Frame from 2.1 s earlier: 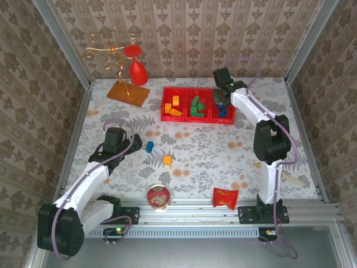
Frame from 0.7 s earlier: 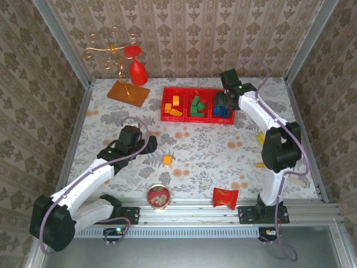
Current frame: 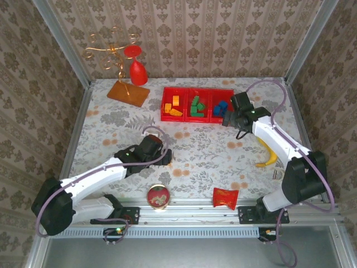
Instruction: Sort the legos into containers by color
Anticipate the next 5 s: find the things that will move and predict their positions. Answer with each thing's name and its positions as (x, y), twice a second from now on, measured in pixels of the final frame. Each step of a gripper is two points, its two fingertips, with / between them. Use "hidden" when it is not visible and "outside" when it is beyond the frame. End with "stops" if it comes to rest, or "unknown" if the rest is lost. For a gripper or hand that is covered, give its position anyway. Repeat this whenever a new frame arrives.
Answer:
orange square lego brick: (167, 160) hidden hidden hidden hidden hidden hidden hidden hidden hidden (174, 111)
robot's left gripper: (147, 152)/(167, 153) (154, 152)/(173, 155) (158, 156)/(174, 159) (160, 158)/(172, 161) (161, 158)/(171, 160) (163, 158)/(169, 159) (160, 146)/(167, 147) (156, 127)/(162, 128) (161, 106)/(168, 107) (169, 99)/(175, 100) (169, 97)/(177, 98)
robot's right gripper: (229, 121)/(250, 126) (234, 127)/(255, 132) (235, 127)/(255, 133) (235, 127)/(255, 133) (235, 127)/(255, 133) (234, 127)/(255, 133) (234, 127)/(254, 133) stops

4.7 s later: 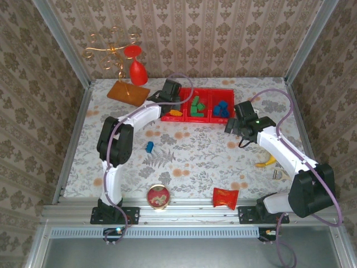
robot's left gripper: (169, 99)/(176, 100) (170, 98)/(179, 99) (167, 98)/(178, 99) (149, 101)/(169, 101) (119, 124)/(141, 120) (103, 141)/(124, 134) (100, 150)/(120, 142) (101, 151)/(121, 143) (102, 152)/(122, 143) stops
robot's right gripper: (232, 128)/(252, 134) (232, 127)/(252, 134) (230, 127)/(251, 133) (214, 131)/(235, 134) (182, 141)/(202, 139) (157, 149)/(176, 144) (146, 150)/(163, 143) (143, 151)/(160, 144) (148, 152)/(160, 146) (146, 151)/(159, 144) (144, 149)/(153, 144)

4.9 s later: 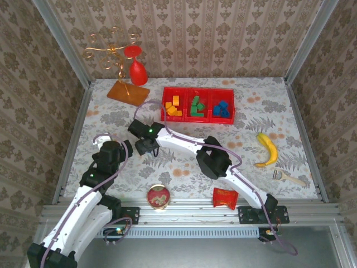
robot's right gripper: (143, 149)/(154, 143) (146, 148)/(153, 144) (150, 150)/(160, 144) (155, 150)/(161, 147) (169, 137)/(173, 135) (211, 110)/(216, 110) (219, 102)/(224, 102) (217, 99)/(222, 99) (219, 101)/(225, 101) (218, 102)/(226, 102) (220, 102)/(232, 102)

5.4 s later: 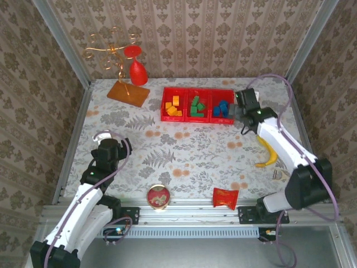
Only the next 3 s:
robot's left gripper: (102, 148)/(123, 140) (93, 141)/(114, 135) (97, 134)/(117, 131) (110, 128)/(129, 129) (111, 124)/(130, 126) stops
robot's right gripper: (235, 111)/(256, 114) (251, 124)/(273, 129) (250, 124)/(272, 128) (250, 121)/(271, 124) (245, 123)/(266, 126) (240, 122)/(259, 123) (238, 123)/(257, 123)

